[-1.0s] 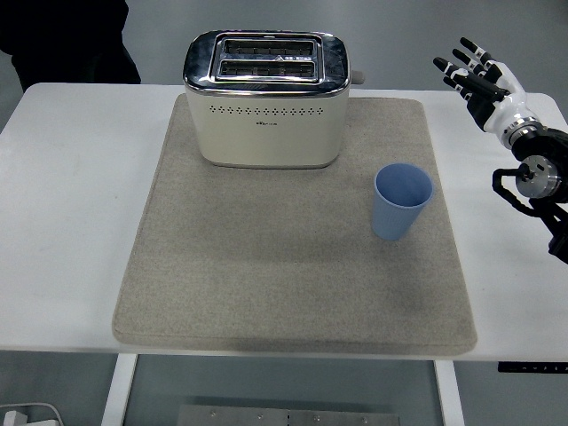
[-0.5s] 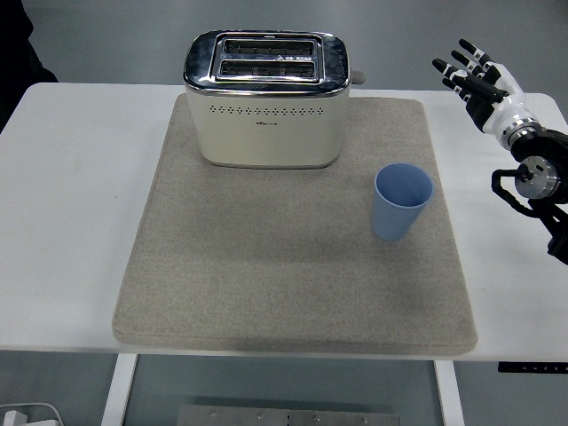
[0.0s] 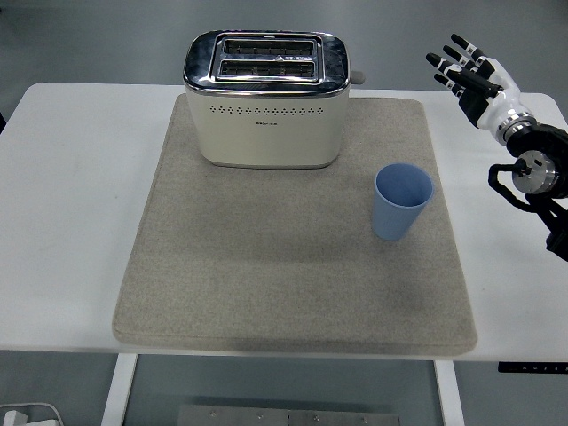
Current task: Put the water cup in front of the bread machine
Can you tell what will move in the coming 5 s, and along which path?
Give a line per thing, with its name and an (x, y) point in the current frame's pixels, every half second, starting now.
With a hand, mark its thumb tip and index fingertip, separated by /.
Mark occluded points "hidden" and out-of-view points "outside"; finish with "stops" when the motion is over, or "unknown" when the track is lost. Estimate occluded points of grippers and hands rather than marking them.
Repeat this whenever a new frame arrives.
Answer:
blue plastic cup: (400, 200) (400, 200) (400, 200) (400, 200) (400, 200) (400, 200) (400, 200) (400, 200) (397, 199) (372, 193) (327, 183)
black and white robot hand: (446, 73)/(453, 36) (444, 73)/(462, 40) (465, 124)/(478, 77) (491, 177)/(493, 116) (468, 227)/(467, 164) (436, 229)/(439, 168) (415, 225)/(420, 164) (395, 223)/(401, 162) (380, 221)/(384, 161) (354, 214)/(355, 156) (309, 203)/(310, 146)

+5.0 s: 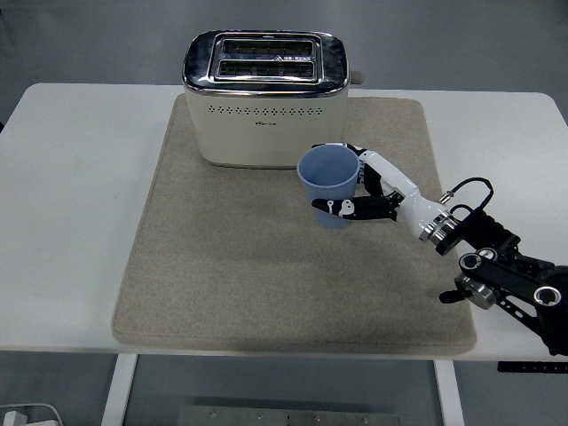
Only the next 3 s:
blue plastic cup: (329, 184) (280, 173) (267, 172) (272, 171) (274, 173) (283, 171) (288, 171)
black and white robot hand: (311, 203)/(312, 146) (260, 188)/(265, 135) (246, 185)/(253, 134) (251, 185)/(260, 128) (253, 188)/(263, 127) (280, 182)/(288, 125) (331, 171)/(340, 113)

